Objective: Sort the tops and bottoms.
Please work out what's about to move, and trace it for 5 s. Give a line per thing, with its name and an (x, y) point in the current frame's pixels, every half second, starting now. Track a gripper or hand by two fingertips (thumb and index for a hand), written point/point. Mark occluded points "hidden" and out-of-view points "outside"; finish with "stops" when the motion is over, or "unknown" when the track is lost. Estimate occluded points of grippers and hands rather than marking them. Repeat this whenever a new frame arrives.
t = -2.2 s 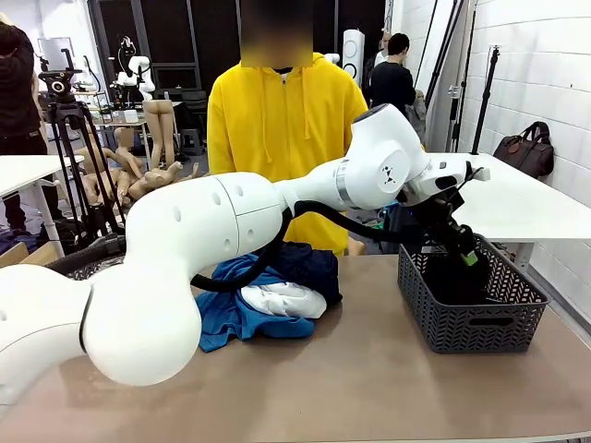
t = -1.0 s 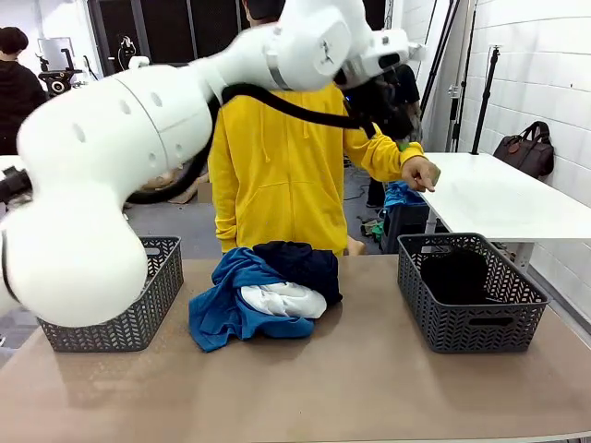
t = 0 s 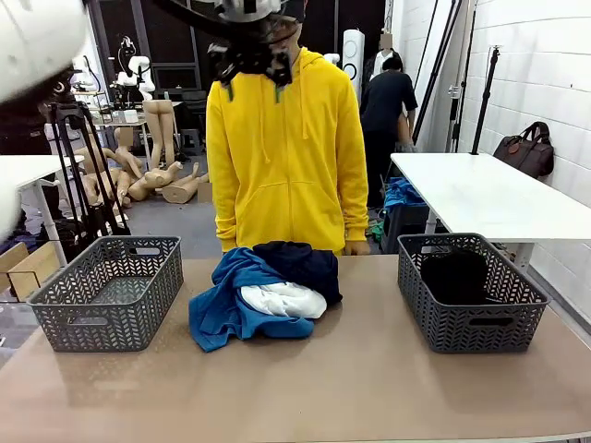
robot's left gripper: (274, 106)/(230, 104) (279, 105)/(236, 103) (219, 107)/(176, 105) (81, 173)/(29, 181) (107, 221)/(60, 237) (104, 225)/(56, 241) stops
robot's right gripper: outside outside outside outside outside (573, 177)/(528, 190) (458, 136)/(423, 154) (392, 204)/(363, 215) (391, 200)/(361, 210) (365, 222)/(339, 230) (334, 247)/(312, 251)

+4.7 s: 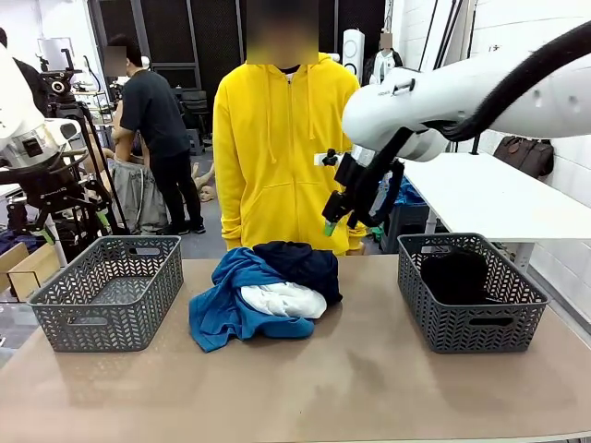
navy garment: (300, 269) (300, 269) (300, 269) (300, 269) (302, 268) (303, 267) (304, 261) (305, 233) (309, 177) (310, 154) (312, 141)
robot's right gripper: (350, 230)/(327, 236) (326, 254)/(305, 259) (316, 255)/(294, 266) (313, 260)/(292, 271) (310, 262)/(297, 270) (305, 261)/(302, 263) (307, 244)/(305, 245) (310, 190)/(309, 191) (319, 113)/(317, 115) (324, 58)/(321, 60) (323, 53)/(320, 55)

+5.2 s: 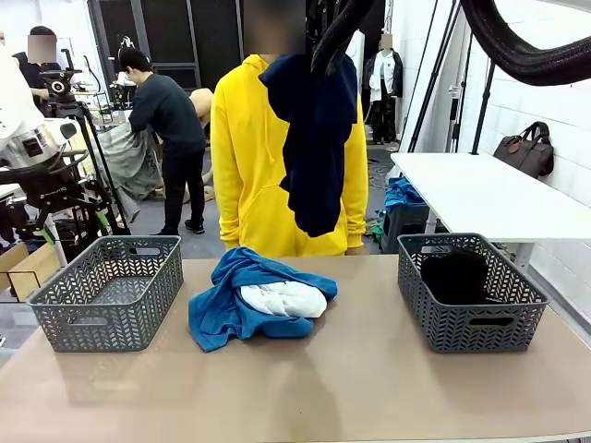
navy garment: (312, 136) (312, 136) (312, 136) (326, 134) (340, 133) (354, 131) (435, 161) (455, 196) (458, 233) (465, 266) (466, 272)
hand on the right: (349, 266)/(355, 274) (388, 226)/(401, 234) (428, 186)/(447, 193) (427, 187)/(446, 194) (427, 188)/(446, 195) (427, 189)/(445, 196) (420, 195)/(439, 202) (414, 200)/(431, 207) (415, 196)/(433, 203) (418, 196)/(437, 202) (419, 196)/(438, 202)
robot's right gripper: (323, 54)/(320, 55) (323, 54)/(320, 55) (323, 54)/(320, 55) (323, 54)/(320, 55) (323, 54)/(320, 55) (371, 54)/(368, 55) (466, 85)/(463, 87) (478, 129)/(475, 130) (483, 182)/(480, 183) (498, 259)/(495, 259) (502, 259)/(482, 259)

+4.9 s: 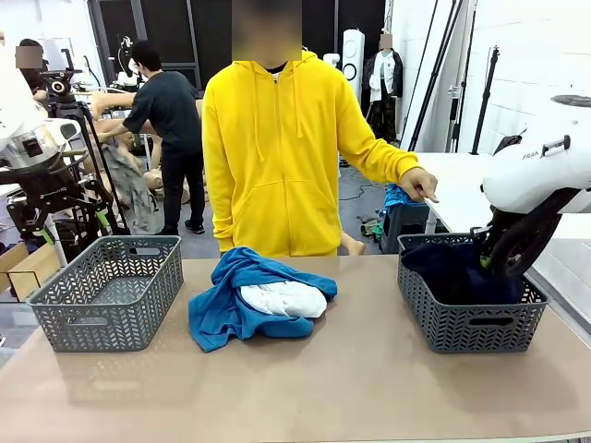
hand on the right: (419, 196)/(438, 202) (420, 196)/(439, 202) (421, 196)/(440, 202) (418, 199)/(436, 205) (400, 217)/(414, 224) (381, 235)/(392, 243) (368, 247)/(376, 256) (357, 255)/(365, 263) (347, 263)/(353, 271) (343, 266)/(348, 274) (343, 266)/(349, 275)
robot's left gripper: (104, 226)/(56, 241) (104, 226)/(56, 241) (104, 226)/(56, 241) (104, 226)/(56, 241) (104, 226)/(56, 241) (125, 219)/(78, 234) (224, 229)/(183, 237) (238, 241)/(200, 246) (248, 250)/(212, 256) (263, 246)/(228, 253) (259, 258)/(224, 263)
robot's right gripper: (500, 265)/(484, 265) (509, 237)/(472, 237) (531, 207)/(485, 207) outside/(561, 179) outside/(546, 182) outside/(560, 180) outside outside outside stops

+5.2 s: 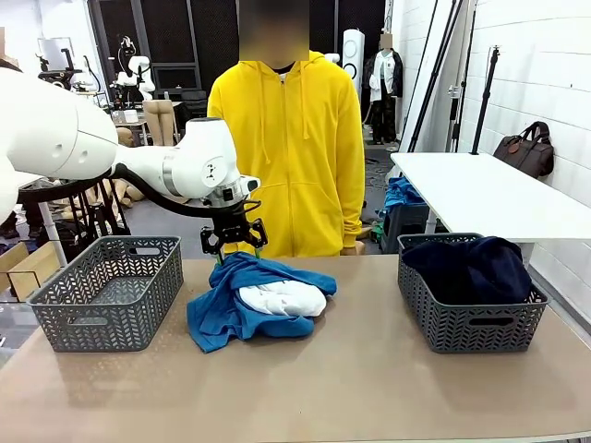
teal blue garment: (251, 300) (251, 300) (252, 300) (255, 288) (263, 259) (270, 226) (278, 192) (274, 152) (268, 119) stops
white garment: (283, 298) (283, 298) (282, 298) (284, 296) (283, 291) (277, 287) (272, 282) stops
hand on the left: outside outside outside outside outside outside outside outside (233, 270)/(226, 278) (209, 250)/(200, 258) (142, 195)/(127, 201)
robot's left gripper: (258, 260)/(223, 265) (252, 262)/(232, 265) (244, 264)/(240, 265) (248, 252)/(244, 252) (253, 197)/(249, 198) (262, 166)/(258, 166) (271, 104)/(266, 105) (272, 28)/(266, 29) (264, 2)/(258, 4) (266, 8)/(260, 10) (266, 8)/(260, 10)

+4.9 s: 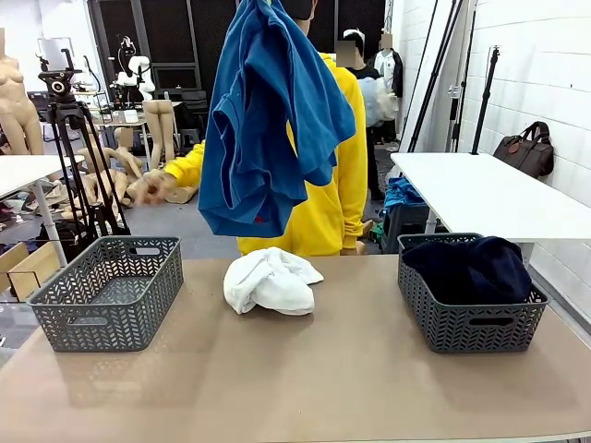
teal blue garment: (270, 121) (270, 121) (270, 121) (266, 115) (233, 100) (132, 114) (97, 185) (97, 190) (103, 227) (97, 251) (99, 278)
hand on the left: (148, 197)/(134, 204) (119, 189)/(100, 191) (121, 190)/(101, 192) (125, 191)/(106, 193) (131, 190)/(112, 193) (137, 189)/(118, 191) stops
robot's left gripper: (266, 8)/(260, 10) (266, 8)/(260, 10) (266, 8)/(260, 10) (266, 8)/(260, 10) outside outside (76, 104)/(71, 106) (79, 90)/(74, 92) (79, 137)/(74, 138) (89, 170)/(84, 172) (87, 234)/(82, 236)

